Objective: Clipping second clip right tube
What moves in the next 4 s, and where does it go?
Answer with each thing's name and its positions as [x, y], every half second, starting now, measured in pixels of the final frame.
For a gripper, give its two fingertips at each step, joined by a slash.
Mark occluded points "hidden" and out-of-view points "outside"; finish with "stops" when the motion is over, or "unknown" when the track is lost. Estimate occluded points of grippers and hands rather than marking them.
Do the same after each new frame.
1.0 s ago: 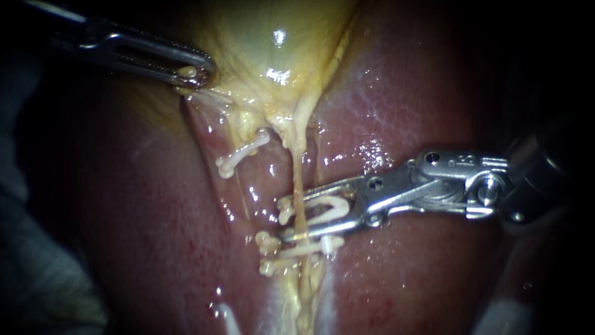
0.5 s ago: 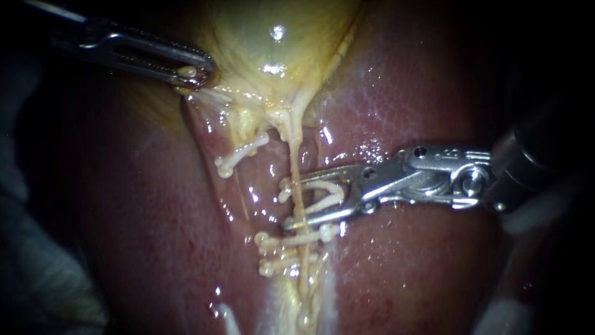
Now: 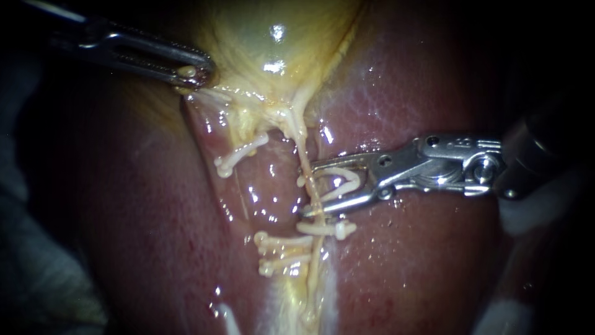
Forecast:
white surgical clip: [330, 189] [341, 177] [353, 167] [347, 184] [332, 199] [307, 209] [298, 218] [295, 225] [293, 232]
closed white surgical clip: [326, 229] [306, 228] [296, 227] [296, 227] [296, 227] [296, 229] [295, 234] [294, 242] [293, 251]
thin pale tissue tube: [316, 208] [310, 208] [299, 210] [299, 210] [299, 210] [299, 211] [297, 213] stops
right gripper: [299, 169]/[303, 213] [315, 156]/[318, 204] [326, 149]/[325, 194] [323, 170]/[319, 207] [306, 184]/[302, 221] [280, 194]/[274, 229] [269, 205]/[265, 237] [264, 219]/[262, 243] [259, 232]/[259, 250]

